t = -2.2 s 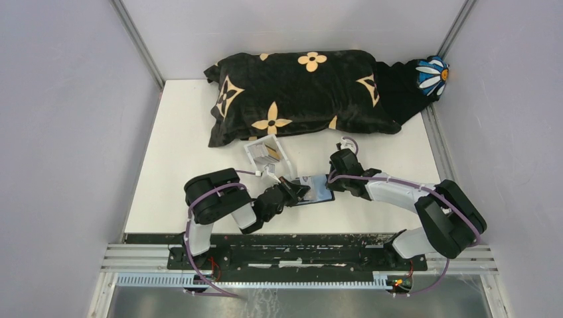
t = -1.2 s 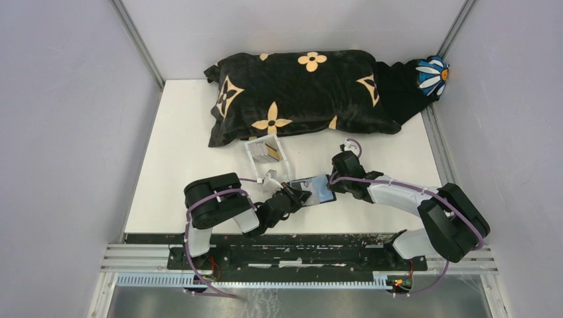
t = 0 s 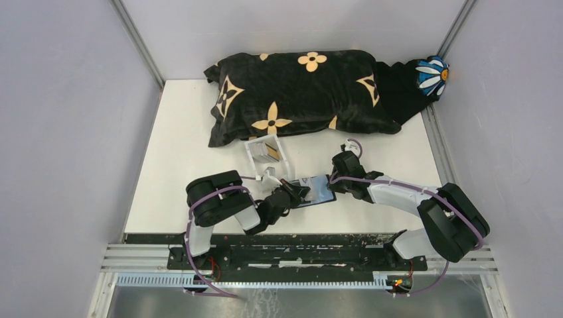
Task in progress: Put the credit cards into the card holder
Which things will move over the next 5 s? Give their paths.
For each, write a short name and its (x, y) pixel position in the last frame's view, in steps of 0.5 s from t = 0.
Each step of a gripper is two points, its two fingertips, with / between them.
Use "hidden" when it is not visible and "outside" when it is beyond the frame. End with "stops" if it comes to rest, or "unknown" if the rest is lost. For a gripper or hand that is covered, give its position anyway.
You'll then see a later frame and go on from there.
silver credit card: (307, 191) (307, 192) (306, 192) (306, 192) (307, 192) (308, 192) (309, 192) (309, 192) (313, 192) (316, 192) (320, 191)
robot's left gripper: (309, 187)/(309, 187) (309, 191)/(309, 191) (308, 191)/(308, 191) (308, 191)/(308, 191) (309, 191)/(309, 191) (311, 190)/(311, 190) (311, 190)/(311, 190) (312, 191)/(312, 191) (315, 193)/(315, 193) (316, 192)/(316, 192) (324, 191)/(324, 191)
robot's right gripper: (329, 185)/(329, 185) (329, 185)/(329, 185) (326, 184)/(330, 185) (333, 189)/(338, 191) stops

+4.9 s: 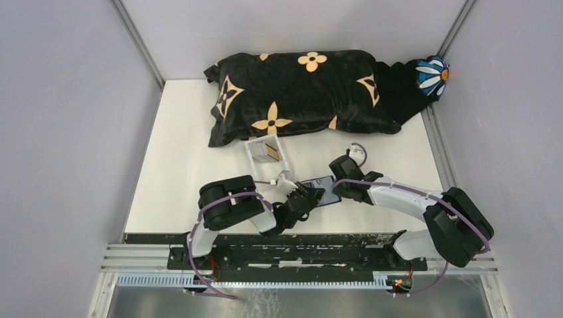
robot's right gripper: (335, 190)/(340, 191) (337, 191)/(342, 193) (337, 193)/(342, 194) (341, 196)/(347, 197) (339, 196)/(344, 196) (329, 198)/(329, 198) (324, 204)/(324, 204) (320, 206)/(320, 206) (321, 201)/(321, 201) (331, 196)/(331, 196) (317, 175)/(317, 175)

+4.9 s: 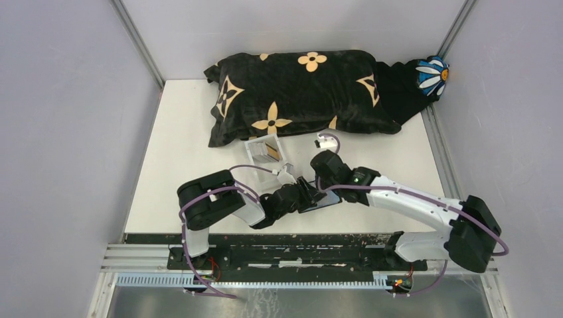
robot's right gripper: (319, 178)/(319, 178) (312, 183)/(312, 183) (310, 185)/(310, 185) (314, 187)/(314, 187) (310, 186)/(310, 186) (309, 189)/(309, 189) (314, 187)/(314, 187) (318, 185)/(318, 185) (320, 184)/(321, 184) (319, 180)/(320, 179) (328, 185)/(328, 185)

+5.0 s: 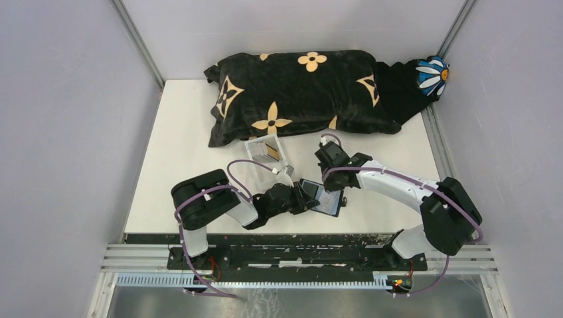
robot's left gripper: (317, 203)/(319, 202) (317, 202)/(318, 202) (317, 203)/(318, 202) (322, 203)/(322, 203) (313, 190)/(315, 190) (273, 164)/(280, 161) (240, 155)/(253, 146) (239, 155)/(246, 149) (242, 161)/(243, 159) (250, 164)/(251, 164) (251, 162)/(252, 161)
robot's right gripper: (329, 187)/(329, 187) (341, 196)/(341, 196) (343, 201)/(343, 201) (342, 202)/(342, 202) (342, 200)/(342, 200) (323, 168)/(334, 166) (285, 148)/(297, 145) (262, 141)/(273, 138) (261, 144)/(272, 141) (261, 146)/(272, 144) (259, 148)/(269, 147)

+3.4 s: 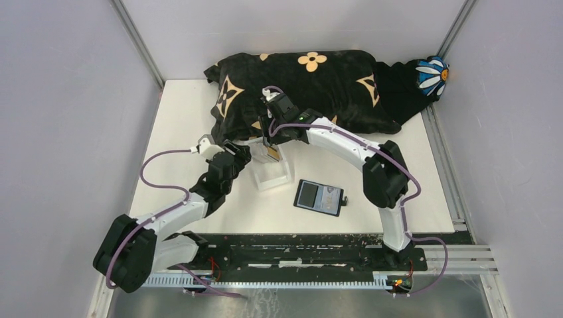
robot's left gripper: (236, 155)/(246, 147) (241, 159)/(243, 156) (249, 164)/(250, 164) stops
robot's right gripper: (265, 142)/(276, 138) (260, 143)/(271, 140) (261, 146)/(272, 143) (259, 148)/(269, 147) (260, 147)/(267, 147) (261, 144)/(262, 144) (259, 148)/(269, 148) (259, 150)/(268, 150) (260, 148)/(264, 148) stops

